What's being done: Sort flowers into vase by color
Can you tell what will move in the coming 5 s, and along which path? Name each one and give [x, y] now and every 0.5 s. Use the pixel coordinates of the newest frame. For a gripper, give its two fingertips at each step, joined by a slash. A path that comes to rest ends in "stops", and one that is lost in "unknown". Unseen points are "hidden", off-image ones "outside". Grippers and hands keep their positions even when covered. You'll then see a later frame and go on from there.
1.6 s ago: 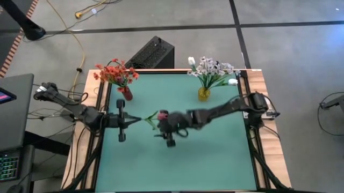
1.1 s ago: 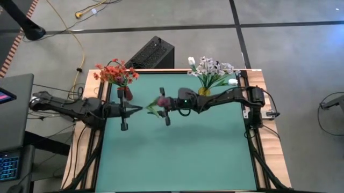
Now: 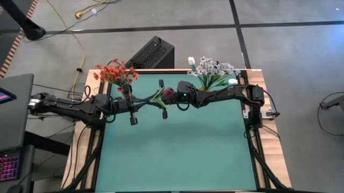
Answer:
dark red tulip: [161, 97] [161, 93] [161, 90] [141, 84] [139, 83] stops
robot's left gripper: [149, 101]/[149, 101] [147, 100]/[148, 103] [138, 108]/[138, 115] [131, 110]/[132, 115] [123, 99]/[123, 100] [120, 96]/[120, 96] [121, 96]/[121, 96] [121, 96]/[121, 96] [122, 97]/[123, 98] [120, 94]/[127, 99] [120, 95]/[128, 99]
robot's right gripper: [145, 102]/[145, 99] [145, 101]/[145, 101] [144, 93]/[144, 92] [131, 86]/[131, 86] [130, 82]/[131, 82] [132, 84]/[132, 84] [133, 86]/[133, 86] stops

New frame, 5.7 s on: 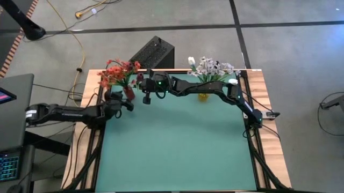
dark red tulip: [137, 83] [138, 83] [138, 83] [138, 81] [137, 77] [138, 75] [139, 75] [145, 79] [156, 80] [166, 81] [165, 85]
red vase with red flowers: [121, 77] [122, 76] [122, 76] [123, 77] [123, 78] [125, 80] [127, 82] [127, 83] [128, 87] [128, 91] [129, 92]
robot's left gripper: [123, 91]/[131, 96] [125, 87]/[132, 91] [126, 84]/[133, 89] [128, 85]/[134, 89] [130, 85]/[135, 89] [135, 88]/[139, 93] [138, 92]/[141, 97] [138, 92]/[141, 98] [141, 95]/[143, 101] [143, 100]/[143, 107] [144, 102]/[144, 109]
robot's right gripper: [135, 86]/[135, 86] [135, 86]/[135, 86] [134, 86]/[134, 86] [134, 84]/[134, 84] [133, 79]/[134, 79] [137, 80]/[137, 80] [138, 83]/[139, 83] [143, 87]/[143, 87] [155, 91]/[155, 91] [153, 92]/[152, 92] [151, 95]/[151, 94]

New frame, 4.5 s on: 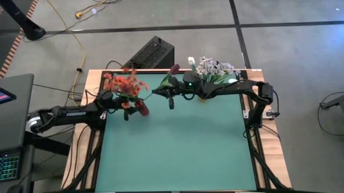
dark red tulip: [166, 81] [165, 85] [162, 84] [160, 87] [157, 87] [154, 87] [152, 88] [151, 92] [150, 97] [150, 96] [152, 93]
robot's right gripper: [153, 92]/[152, 92] [151, 95]/[151, 94] [150, 94]/[150, 93] [148, 96]/[148, 96] [147, 97]/[147, 96] [146, 96]/[146, 96] [145, 97]/[145, 97] [145, 98]/[145, 98] [143, 104]/[143, 103] [145, 99]/[145, 98] [146, 96]/[146, 96]

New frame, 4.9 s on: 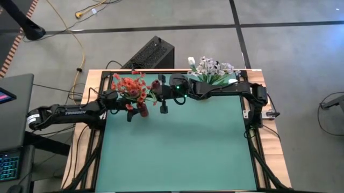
dark red tulip: [152, 93] [151, 93] [150, 92] [149, 91] [149, 91] [148, 91] [149, 92] [149, 90] [148, 92] [146, 96] [145, 98]
red vase with red flowers: [133, 92] [133, 94] [132, 95] [132, 96] [132, 98] stops
robot's left gripper: [145, 102]/[145, 109] [146, 103]/[145, 110] [146, 106]/[145, 114] [146, 107]/[145, 114] [146, 108]/[145, 115] [146, 110]/[144, 118] stops
robot's right gripper: [146, 96]/[146, 96] [145, 98]/[145, 98] [144, 99]/[144, 99] [142, 99]/[142, 98] [141, 100]/[141, 99] [142, 101]/[142, 101] [142, 107]/[142, 106] [142, 104]/[142, 104] [143, 104]/[143, 104] [143, 108]/[143, 108] [142, 108]/[142, 107]

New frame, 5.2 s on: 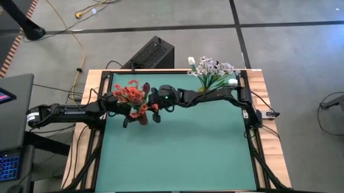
dark red tulip: [145, 99] [144, 99] [142, 100] [139, 93] [133, 78] [131, 74] [133, 77] [135, 80] [137, 82] [139, 84] [140, 83]
red vase with red flowers: [134, 99] [133, 100] [133, 100] [131, 94] [127, 82] [126, 79] [127, 82] [128, 85] [130, 87] [132, 88] [134, 87]
robot's left gripper: [146, 111]/[144, 119] [146, 112]/[144, 119] [146, 111]/[144, 118] [145, 105]/[144, 112] [136, 86]/[140, 91] [134, 88]/[139, 92] [134, 89]/[139, 94] [135, 91]/[140, 98] [134, 93]/[140, 101] [133, 97]/[138, 106] [134, 102]/[137, 111]
robot's right gripper: [142, 108]/[142, 108] [141, 109]/[141, 108] [146, 111]/[146, 101] [159, 98]/[160, 88] [163, 101]/[162, 91] [160, 105]/[160, 95] [159, 106]/[159, 96] [159, 106]/[159, 96] [158, 105]/[160, 96] stops

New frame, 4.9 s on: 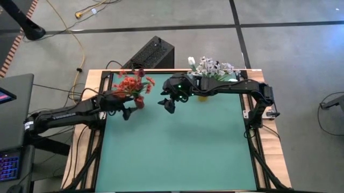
robot's left gripper: [133, 100]/[138, 108] [134, 106]/[137, 115] [129, 115]/[130, 125] [123, 125]/[118, 135] [116, 114]/[110, 126] [124, 117]/[118, 129] [133, 118]/[128, 129] [135, 119]/[132, 131] [135, 119]/[132, 130] [136, 120]/[135, 125] [135, 121]/[135, 121]
robot's right gripper: [158, 103]/[161, 95] [158, 103]/[161, 95] [159, 105]/[162, 96] [166, 104]/[168, 95] [177, 105]/[180, 95] [193, 110]/[195, 101] [199, 112]/[201, 103] [205, 111]/[206, 104] [210, 105]/[210, 104] [212, 104]/[213, 103] [212, 104]/[213, 102]

